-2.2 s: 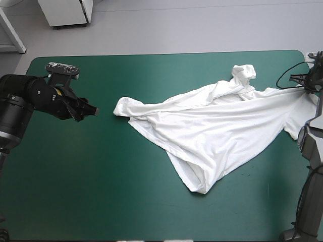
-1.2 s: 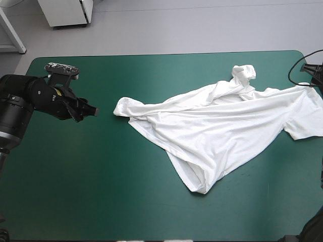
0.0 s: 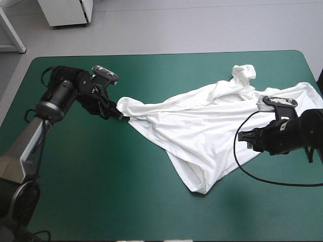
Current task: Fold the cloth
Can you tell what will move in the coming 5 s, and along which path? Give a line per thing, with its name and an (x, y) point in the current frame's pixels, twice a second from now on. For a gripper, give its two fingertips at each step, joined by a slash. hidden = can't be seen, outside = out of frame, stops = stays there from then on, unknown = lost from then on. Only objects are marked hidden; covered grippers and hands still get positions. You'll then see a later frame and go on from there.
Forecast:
white T-shirt: (218, 124) (218, 124) (218, 124) (218, 124) (218, 124) (218, 124) (218, 124) (217, 122) (212, 111) (199, 93) (176, 90)
left gripper: (114, 105)/(105, 117) (128, 93)/(121, 102) (126, 99)/(119, 108) (128, 106)/(125, 113) (126, 110)/(125, 113) (126, 110)/(125, 113) (126, 110)/(125, 113) (124, 105)/(123, 108) (115, 84)/(113, 87) (83, 44)/(81, 49) (25, 6)/(22, 9)
right gripper: (249, 147)/(256, 133) (249, 147)/(255, 133) (249, 147)/(255, 133) (252, 148)/(258, 133) (230, 175)/(235, 159) (203, 192)/(206, 177) (202, 191)/(212, 184) (205, 181)/(208, 179) (213, 131)/(215, 127) (247, 64)/(250, 59) (291, 18)/(296, 11)

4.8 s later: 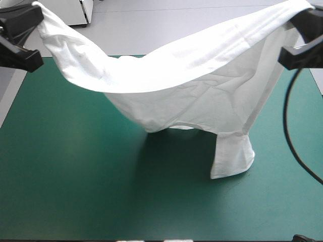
white T-shirt: (189, 83) (159, 102) (157, 111) (165, 117) (167, 135) (167, 136) stops
left gripper: (41, 11)/(39, 17) (5, 0)/(3, 0) outside (96, 8)/(94, 12) (120, 55)/(119, 58) (119, 64)/(116, 69) (112, 68)/(107, 80) (93, 96)/(88, 110) (88, 140)/(83, 156) (106, 151)/(101, 165) (108, 163)/(104, 176)
right gripper: (291, 21)/(295, 15) (291, 15)/(298, 7) outside (236, 10)/(238, 7) (225, 60)/(227, 57) (225, 71)/(228, 68) (225, 76)/(233, 67) (235, 99)/(241, 85) (249, 123)/(254, 108) (249, 127)/(254, 111) (250, 129)/(254, 113)

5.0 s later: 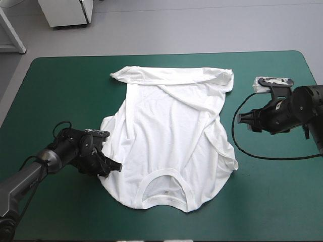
white T-shirt: (167, 137) (167, 137) (167, 137) (167, 137) (167, 137) (169, 115) (165, 91) (160, 97) (162, 110) (165, 127) (166, 136)
left gripper: (108, 163)/(104, 176) (108, 170)/(106, 175) (108, 171)/(106, 175) (108, 170)/(106, 174) (108, 168)/(106, 171) (100, 119)/(99, 122) (68, 41)/(66, 46) outside outside (111, 37)/(110, 41) (114, 67)/(112, 70)
right gripper: (250, 129)/(254, 113) (246, 131)/(251, 116) (233, 157)/(239, 142) (227, 171)/(232, 160) (229, 171)/(232, 166) (238, 128)/(239, 124) (270, 43)/(272, 38) outside outside (218, 43)/(219, 39) (220, 69)/(222, 66)

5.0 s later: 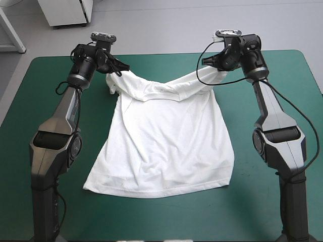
left gripper: (114, 69)/(113, 72) (121, 67)/(116, 80) (105, 84)/(99, 99) (89, 102)/(82, 119) (80, 131)/(74, 148) (89, 163)/(84, 178) (95, 169)/(89, 182) (93, 179)/(88, 189) (92, 182)/(89, 189) (91, 185)/(89, 189) (93, 167)/(91, 170)
right gripper: (220, 71)/(222, 68) (213, 75)/(227, 71) (223, 88)/(235, 81) (232, 102)/(242, 90) (240, 111)/(247, 97) (242, 113)/(248, 97) (244, 113)/(249, 98) (242, 120)/(247, 107) (237, 139)/(242, 131) (232, 157)/(237, 155) (224, 166)/(228, 165)

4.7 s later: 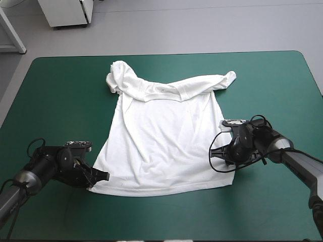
white T-shirt: (166, 136) (165, 135) (171, 108) (185, 87) (176, 102) (171, 106) (167, 57) (168, 49) (174, 75) (176, 94) (179, 115)
left gripper: (91, 186)/(89, 189) (95, 154)/(93, 157) (88, 96)/(86, 100) (54, 30)/(52, 35) outside outside outside outside (120, 69)/(118, 72) (110, 109)/(108, 112) (104, 154)/(102, 157)
right gripper: (230, 164)/(235, 164) (220, 168)/(222, 166) (238, 99)/(241, 96) (283, 26)/(286, 21) outside outside outside outside (226, 63)/(229, 60) (236, 116)/(239, 113) (247, 165)/(250, 162)

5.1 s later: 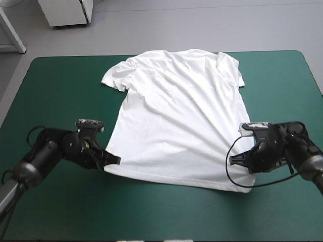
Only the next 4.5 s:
white T-shirt: (180, 120) (181, 141) (181, 145) stops
left gripper: (105, 166)/(103, 169) (95, 205)/(93, 209) (95, 209)/(93, 214) (92, 176)/(87, 196) (113, 124)/(107, 140) (120, 110)/(117, 123) (123, 115)/(122, 125) (122, 120)/(121, 125) stops
right gripper: (250, 172)/(252, 169) (260, 205)/(262, 201) (257, 208)/(260, 202) (265, 171)/(265, 149) (258, 145)/(258, 124) (265, 144)/(265, 124) (264, 140)/(266, 121) (257, 123)/(265, 113) (251, 117)/(263, 115) (245, 121)/(258, 123)

